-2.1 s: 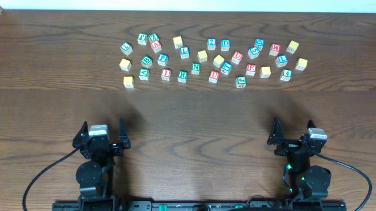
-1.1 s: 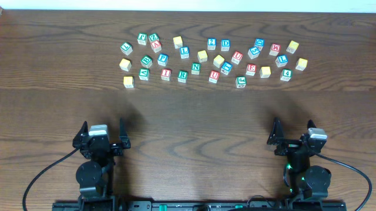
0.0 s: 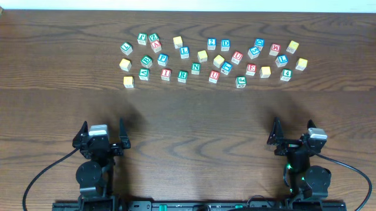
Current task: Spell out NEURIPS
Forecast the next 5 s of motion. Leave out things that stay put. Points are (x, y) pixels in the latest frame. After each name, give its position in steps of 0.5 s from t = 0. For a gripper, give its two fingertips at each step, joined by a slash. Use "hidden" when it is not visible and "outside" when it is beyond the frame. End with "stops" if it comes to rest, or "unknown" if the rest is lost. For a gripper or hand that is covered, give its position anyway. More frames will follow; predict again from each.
robot's left gripper: (87, 121)/(120, 120) (87, 121)/(120, 120) (87, 121)/(120, 120) (87, 121)/(120, 120) (87, 121)/(120, 120) (87, 121)/(120, 120) (87, 121)/(120, 120) (87, 121)/(120, 120) (84, 112)/(117, 111) (88, 80)/(121, 81) (92, 69)/(124, 70)

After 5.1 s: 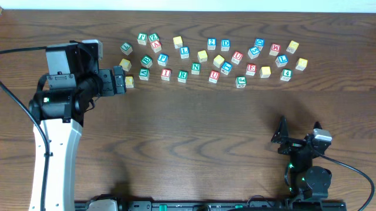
robot's left gripper: (92, 70)/(124, 70) (92, 69)/(124, 70) (92, 69)/(123, 69) (92, 69)/(124, 69) (92, 69)/(124, 69) (91, 66)/(123, 62) (112, 47)/(144, 44) (125, 50)/(155, 49) (131, 54)/(161, 50) (163, 63)/(187, 62) (187, 54)/(207, 55)
robot's right gripper: (283, 116)/(314, 122) (278, 117)/(309, 120) (274, 118)/(305, 119) (278, 102)/(313, 101) (281, 69)/(317, 67) (260, 54)/(293, 51) (250, 57)/(279, 54) stops

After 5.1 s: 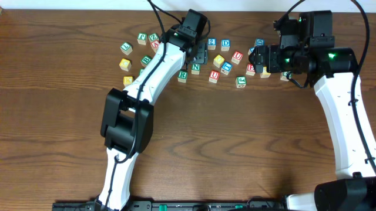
green N block: (196, 69) (196, 69) (196, 69) (196, 69) (196, 69) hidden hidden hidden hidden (177, 92) hidden
robot's left gripper: (189, 54)/(206, 55) (194, 62)/(208, 63) (193, 63)/(206, 64) (195, 65)/(206, 66) (195, 65)/(206, 66) (197, 66)/(206, 67) (199, 67)/(207, 67) (198, 61)/(206, 62) (178, 61)/(187, 62) (175, 89)/(183, 88) (176, 100)/(183, 100)

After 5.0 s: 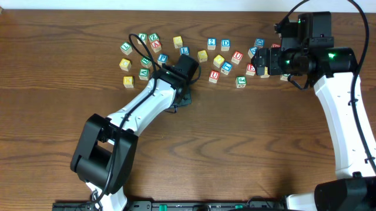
robot's left gripper: (176, 100)/(183, 100) (179, 101)/(187, 101) (179, 102)/(186, 101) (179, 104)/(187, 104) (179, 104)/(189, 104) (177, 106)/(189, 106) (168, 83)/(184, 83) (132, 65)/(148, 62) (122, 67)/(141, 64) stops
robot's right gripper: (252, 61)/(282, 59) (252, 62)/(282, 59) (252, 62)/(282, 59) (252, 62)/(282, 59) (252, 62)/(282, 59) (252, 62)/(282, 59) (252, 61)/(282, 59) (252, 60)/(282, 57) (244, 60)/(272, 57) (239, 54)/(265, 54) (220, 48)/(245, 49)

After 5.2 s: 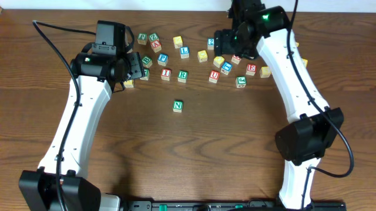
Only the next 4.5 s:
robot's right gripper: (215, 50)/(240, 51) (215, 55)/(232, 57) (212, 55)/(230, 57) (213, 59)/(231, 61) (241, 60)/(261, 61) (243, 66)/(261, 67) (247, 70)/(264, 71) (245, 70)/(259, 71) (247, 68)/(256, 68) (250, 69)/(255, 69)

